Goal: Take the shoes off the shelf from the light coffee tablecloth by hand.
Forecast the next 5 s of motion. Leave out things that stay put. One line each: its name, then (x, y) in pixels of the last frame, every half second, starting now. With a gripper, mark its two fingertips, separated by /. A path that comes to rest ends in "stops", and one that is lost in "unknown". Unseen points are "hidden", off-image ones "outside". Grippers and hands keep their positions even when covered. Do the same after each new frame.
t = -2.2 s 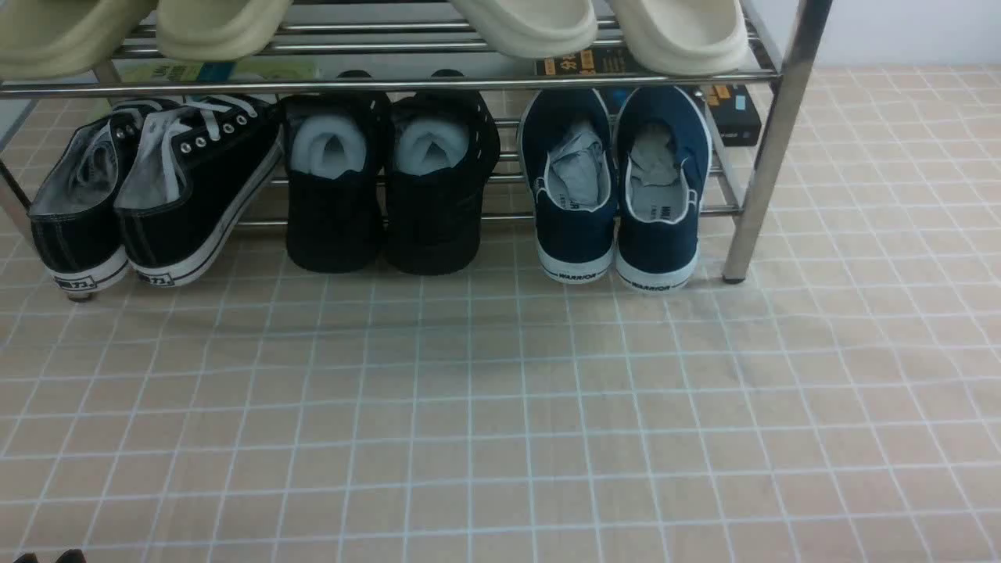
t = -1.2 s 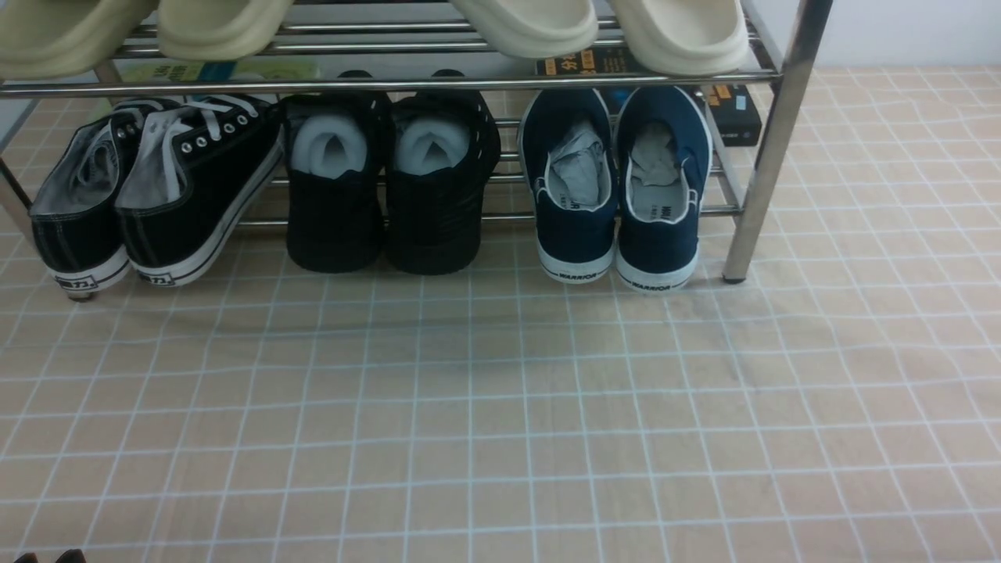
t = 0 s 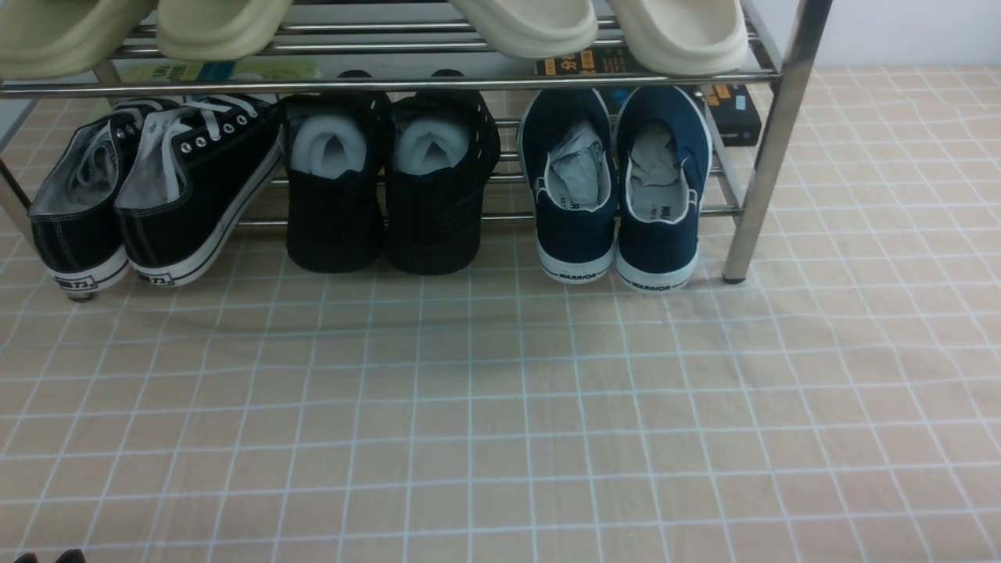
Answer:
navy slip-on shoe: (569, 185) (569, 185) (569, 185) (569, 185) (569, 185) (569, 185) (566, 188) (602, 199) (625, 310) (648, 421) (622, 418)
robot's right gripper: outside outside (937, 412)/(939, 412) (639, 271)/(642, 270) (530, 197)/(563, 181) (536, 204)/(569, 190) (545, 199)/(552, 197) (581, 184)/(589, 181) (546, 136)/(554, 132) (594, 382)/(602, 376) (567, 369)/(575, 365)

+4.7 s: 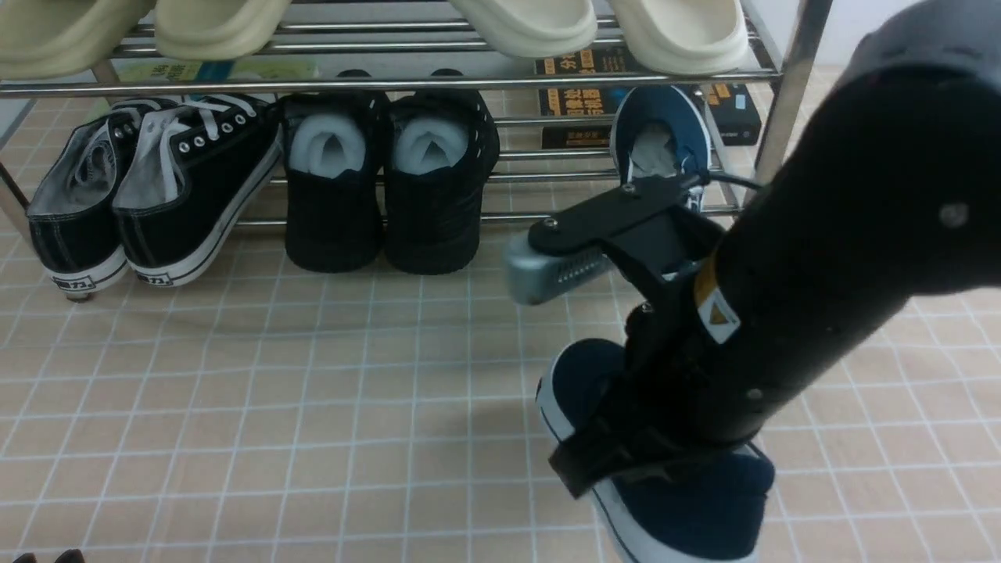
navy slip-on shoe: (654, 461) (594, 380) (578, 343) (571, 336) (572, 350) (572, 363) stops
navy slip-on shoe: (662, 188) (662, 188) (662, 188) (662, 188) (662, 188) (662, 188) (662, 188) (660, 197) (715, 277) (779, 368) (815, 426)
robot's right gripper: (629, 464)/(637, 458) (553, 370)/(561, 367) (541, 358)/(549, 355) (540, 350)/(549, 347) (530, 415)/(574, 401) (618, 248)/(622, 246) (609, 200)/(650, 186) (587, 229)/(626, 211) (643, 240)/(650, 237) (721, 331)/(729, 326) (781, 473)/(788, 467)

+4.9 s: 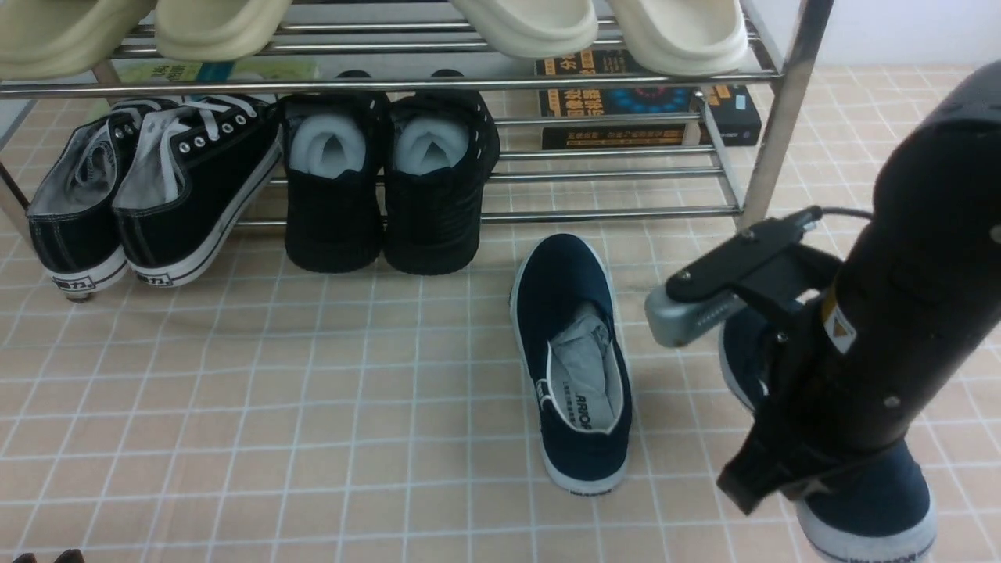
navy slip-on shoe: (826, 435) (783, 403) (741, 371) (706, 343) (701, 333) (692, 334) (686, 346) (682, 358) stops
robot's right gripper: (786, 478)/(793, 472) (728, 405)/(735, 400) (667, 408)/(673, 402) (677, 389)/(683, 384) (661, 380)/(666, 376) (655, 386)/(660, 381) (655, 408)/(674, 388) (689, 356)/(718, 328) (922, 243)/(922, 243) outside (980, 422)/(981, 421)

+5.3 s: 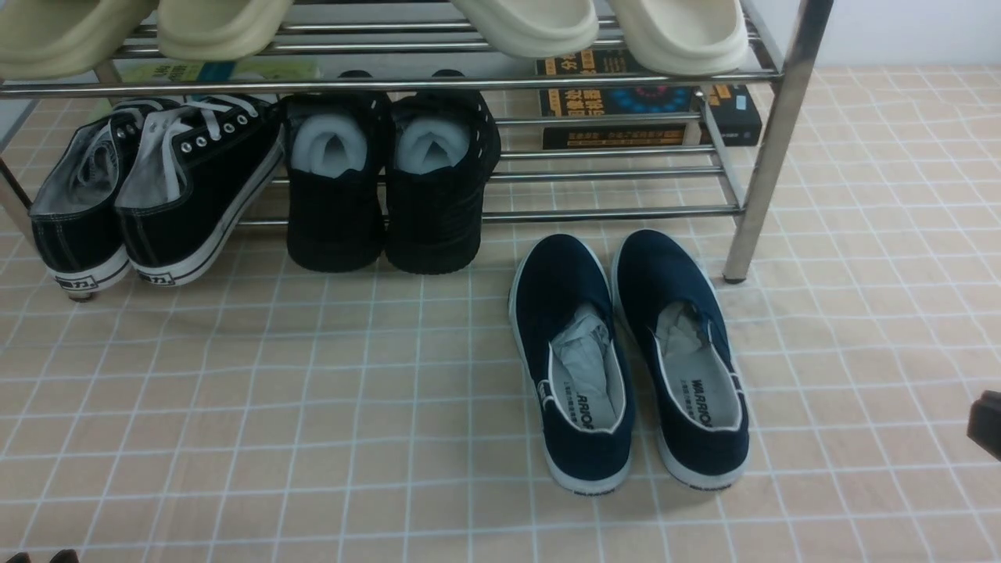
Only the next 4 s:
robot's right gripper: (980, 422)/(982, 420) outside outside outside outside stops

